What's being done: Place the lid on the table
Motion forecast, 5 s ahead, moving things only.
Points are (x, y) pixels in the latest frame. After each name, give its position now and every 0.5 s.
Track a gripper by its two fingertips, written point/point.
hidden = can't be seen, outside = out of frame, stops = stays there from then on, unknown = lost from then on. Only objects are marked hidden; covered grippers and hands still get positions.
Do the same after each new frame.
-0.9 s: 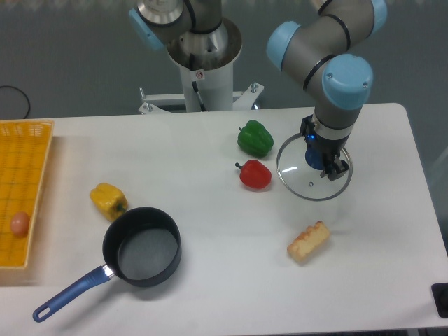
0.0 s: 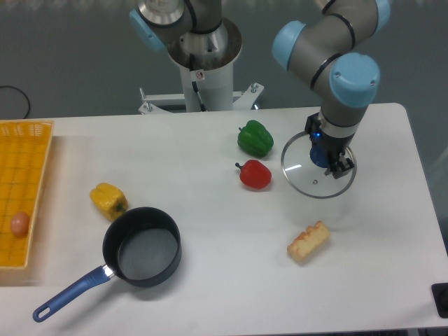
glass lid with blue knob: (318, 165) (327, 170) (335, 178) (337, 185) (337, 189) (338, 193) (339, 197) (339, 199) (340, 200) stops
gripper: (328, 173)/(314, 152) (334, 173)/(324, 152) (344, 187)/(334, 166) (345, 194)/(335, 172) (346, 199)/(336, 178) (346, 202)/(337, 182) (347, 207)/(338, 186) (348, 208)/(338, 188) stops

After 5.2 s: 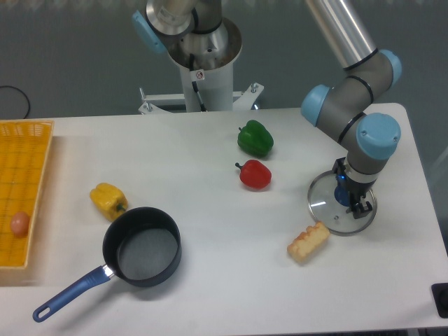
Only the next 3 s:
gripper: (351, 211)/(341, 191) (351, 212)/(340, 190) (353, 214)/(340, 188) (354, 214)/(339, 185) (360, 204)/(344, 173) (357, 191)/(340, 159) (345, 203)/(330, 169)

